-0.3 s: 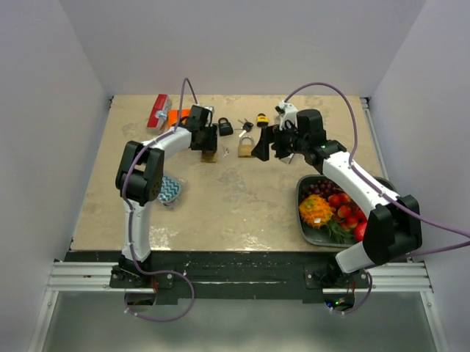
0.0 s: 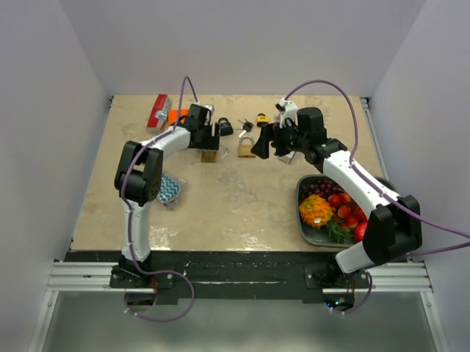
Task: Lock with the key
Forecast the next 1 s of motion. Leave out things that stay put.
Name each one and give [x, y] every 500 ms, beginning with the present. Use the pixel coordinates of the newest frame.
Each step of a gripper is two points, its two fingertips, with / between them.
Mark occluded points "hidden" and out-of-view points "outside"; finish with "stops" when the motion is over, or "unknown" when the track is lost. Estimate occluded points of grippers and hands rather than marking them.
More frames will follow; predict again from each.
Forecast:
robot's left gripper: [200, 146]/[217, 147] [184, 108]/[207, 114] [169, 161]/[190, 169]
robot's right gripper: [252, 151]/[271, 145] [270, 136]/[291, 130] [282, 168]/[303, 160]

